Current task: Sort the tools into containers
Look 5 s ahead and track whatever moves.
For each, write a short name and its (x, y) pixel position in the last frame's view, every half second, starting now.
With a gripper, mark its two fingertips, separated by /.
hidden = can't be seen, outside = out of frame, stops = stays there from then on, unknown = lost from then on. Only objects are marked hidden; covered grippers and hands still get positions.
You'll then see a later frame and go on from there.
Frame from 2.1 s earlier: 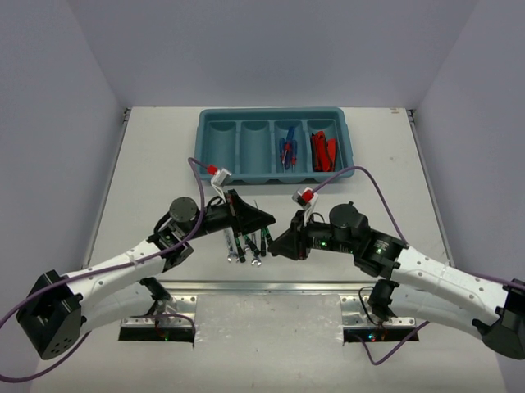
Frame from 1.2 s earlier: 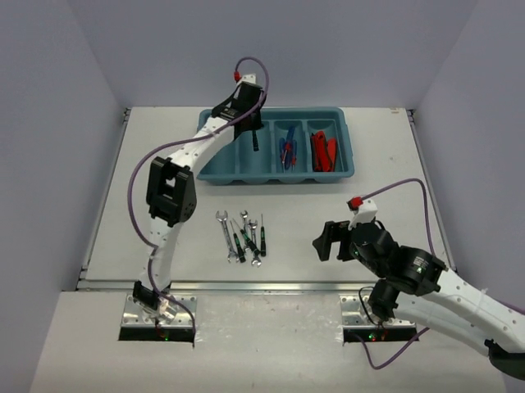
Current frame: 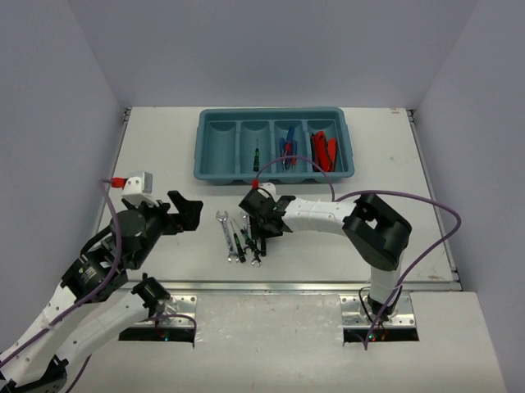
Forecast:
green and black screwdriver: (262, 237) (271, 237) (282, 238) (282, 238) (280, 236) (269, 209) (250, 146) (255, 150) stops
robot's left gripper: (171, 202)/(201, 202) (170, 202)/(200, 202) (175, 202)/(204, 203) (243, 217)/(256, 227) (272, 217)/(274, 222) (281, 206)/(281, 206) (247, 129)/(247, 129) (255, 129)/(268, 129) (224, 144)/(255, 144) (188, 193)/(218, 198) (182, 198)/(212, 203)
robot's right gripper: (257, 235)/(268, 234) (268, 236)/(270, 236) (282, 239)/(284, 239) (284, 233)/(285, 232) (278, 238)/(279, 237) (273, 238)/(282, 225) (322, 223)/(348, 223) (319, 237)/(345, 235) (297, 249)/(323, 243) (253, 244)/(261, 239) (248, 246)/(251, 244)

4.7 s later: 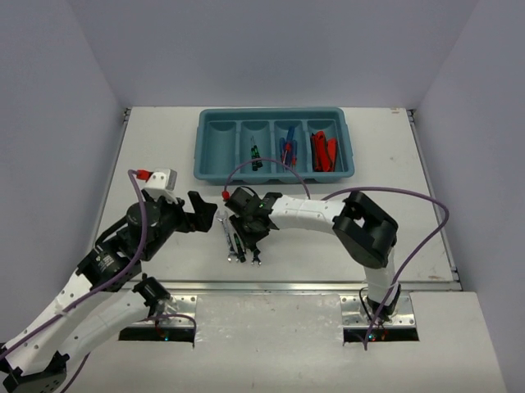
green and black screwdriver: (247, 238) (247, 238) (267, 229) (266, 238) (267, 221) (257, 167) (261, 147) stops
robot's left gripper: (185, 200)/(214, 205) (182, 198)/(211, 203) (215, 208)/(235, 215) (266, 221)/(270, 227) (270, 217)/(271, 217) (250, 148)/(251, 148) (253, 132)/(262, 132) (216, 162)/(245, 158) (215, 219)/(242, 213) (230, 235)/(242, 229) (231, 239)/(239, 235)
robot's right gripper: (246, 245)/(252, 241) (249, 245)/(250, 244) (267, 238)/(268, 237) (268, 248)/(269, 247) (264, 251)/(275, 238) (313, 238)/(339, 234) (313, 247)/(340, 241) (309, 251)/(334, 242) (306, 252)/(331, 244) stops

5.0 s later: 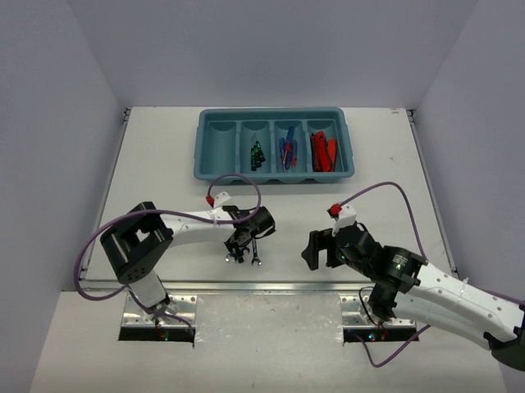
green and black screwdriver: (235, 243) (235, 243) (239, 230) (248, 184) (253, 155) stops
medium silver wrench: (254, 243) (254, 243) (257, 243) (258, 242) (258, 242) (258, 242) (258, 242) (258, 242) (261, 242) (274, 245) (278, 239)
robot's left gripper: (232, 239)/(239, 235) (233, 240)/(236, 238) (236, 232)/(237, 232) (251, 163)/(252, 163) (246, 140)/(261, 142) (201, 136)/(234, 131) (160, 201)/(191, 195) (162, 200)/(192, 196) (163, 199)/(193, 195) (181, 203)/(209, 199) (236, 227)/(253, 225)
robot's right gripper: (303, 254)/(329, 246) (303, 254)/(328, 247) (303, 254)/(329, 246) (308, 248)/(335, 240) (308, 256)/(334, 248) (281, 256)/(307, 247) (259, 242)/(269, 239) (258, 242)/(264, 240) (262, 241)/(263, 241) (274, 245)/(275, 245) (280, 238)/(281, 238)

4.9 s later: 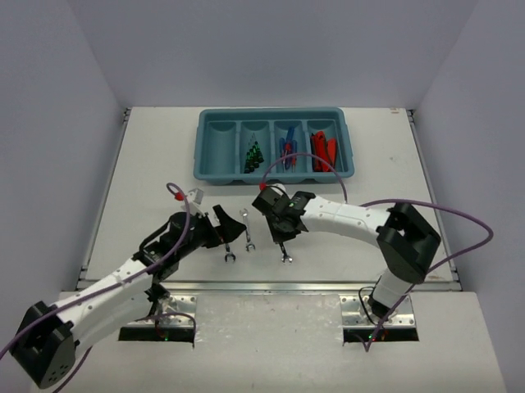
medium silver wrench: (280, 240) (272, 236) (263, 232) (240, 188) (218, 150) (223, 158) stops
small silver wrench: (247, 229) (247, 229) (247, 229) (247, 229) (247, 229) (247, 229) (247, 229) (247, 229) (259, 234) (262, 233) (255, 233)
robot's left gripper: (224, 229)/(244, 226) (252, 222)/(263, 220) (268, 219)/(268, 219) (232, 157)/(232, 157) (212, 126)/(212, 126) (198, 109)/(230, 103) (162, 194)/(192, 189) (160, 198)/(190, 195) (165, 198)/(194, 195) (222, 212)/(238, 212) (245, 211)/(252, 212)
robot's right gripper: (280, 240)/(281, 239) (275, 236)/(276, 236) (263, 234)/(264, 234) (283, 230)/(310, 222) (305, 242)/(332, 232) (286, 249)/(312, 241) (240, 227)/(262, 223) (246, 227)/(248, 227) (259, 234)/(259, 234) (268, 231)/(268, 231) (254, 229)/(254, 229)

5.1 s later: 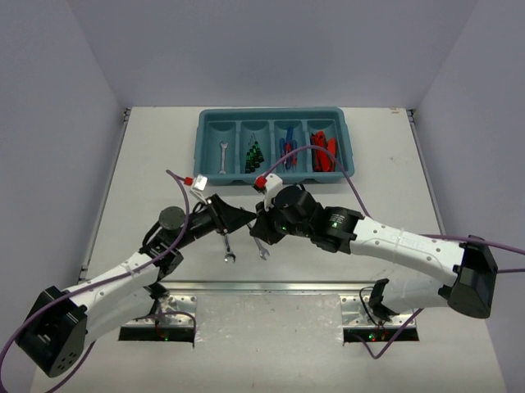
small silver wrench: (254, 234) (246, 172) (229, 152) (218, 157) (218, 158) (218, 158) (218, 158) (218, 158) hidden hidden (218, 158)
large silver wrench: (226, 237) (226, 237) (226, 237) (226, 237) (226, 237) (226, 237) (228, 235) (228, 223) (226, 192) (222, 158) (219, 148)
robot's left gripper: (252, 214)/(255, 214) (254, 173)/(254, 173) (212, 122)/(212, 122) (194, 136)/(224, 132) (198, 231)/(225, 226) (212, 240)/(233, 233) (226, 234)/(227, 234) (218, 241)/(219, 241) (214, 219)/(216, 219) (218, 143)/(219, 143) (208, 136)/(223, 138)
robot's right gripper: (252, 231)/(252, 231) (258, 229)/(285, 216) (304, 231)/(333, 220) (309, 236)/(337, 225) (313, 236)/(342, 228) (310, 242)/(339, 232) (311, 242)/(339, 233) (311, 242)/(339, 233) (304, 237)/(333, 227) (297, 232)/(326, 220) (298, 234)/(324, 221)

